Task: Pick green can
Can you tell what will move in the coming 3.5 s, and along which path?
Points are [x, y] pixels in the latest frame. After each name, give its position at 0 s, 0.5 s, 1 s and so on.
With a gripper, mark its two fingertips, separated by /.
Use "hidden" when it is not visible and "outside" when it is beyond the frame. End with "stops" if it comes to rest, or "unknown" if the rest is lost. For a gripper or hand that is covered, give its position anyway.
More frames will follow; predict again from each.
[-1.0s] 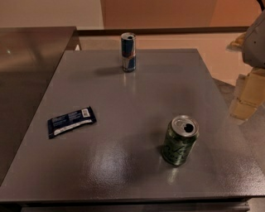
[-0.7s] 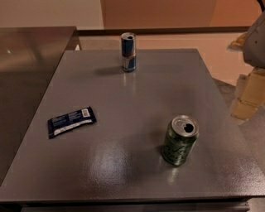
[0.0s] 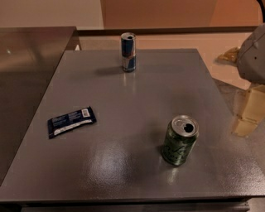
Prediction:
green soda can: [180, 141] [180, 141] [180, 141] [180, 142] [178, 146] [177, 141] [179, 115] [182, 94]
robot gripper: [215, 61]/[238, 137] [199, 80]/[227, 162] [183, 98]/[215, 183] [174, 107]/[200, 181] [168, 123]/[178, 163] [167, 120]/[175, 154] [170, 93]/[175, 128] [173, 70]/[176, 106]

